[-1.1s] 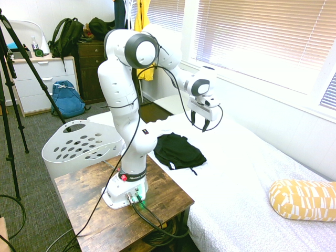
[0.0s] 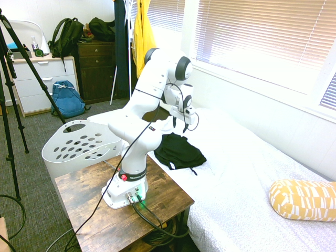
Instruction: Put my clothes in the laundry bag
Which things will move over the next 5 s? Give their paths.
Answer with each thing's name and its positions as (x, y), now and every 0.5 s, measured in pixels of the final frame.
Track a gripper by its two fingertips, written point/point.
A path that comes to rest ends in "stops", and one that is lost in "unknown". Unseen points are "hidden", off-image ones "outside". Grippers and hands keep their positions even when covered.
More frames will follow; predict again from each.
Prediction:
black garment: (178, 151) (178, 151) (178, 151) (178, 151) (179, 151) (177, 145) (172, 129) (149, 125) (119, 125) (90, 126) (87, 137)
white robot gripper with black fingers: (174, 128)/(184, 133) (170, 138)/(180, 143) (166, 148)/(176, 153) (168, 150)/(175, 154) (171, 151)/(173, 152) (172, 141)/(174, 142) (173, 114)/(175, 115) (149, 107)/(151, 107) (116, 107)/(119, 107) (85, 107)/(88, 107) (86, 111)/(92, 111)

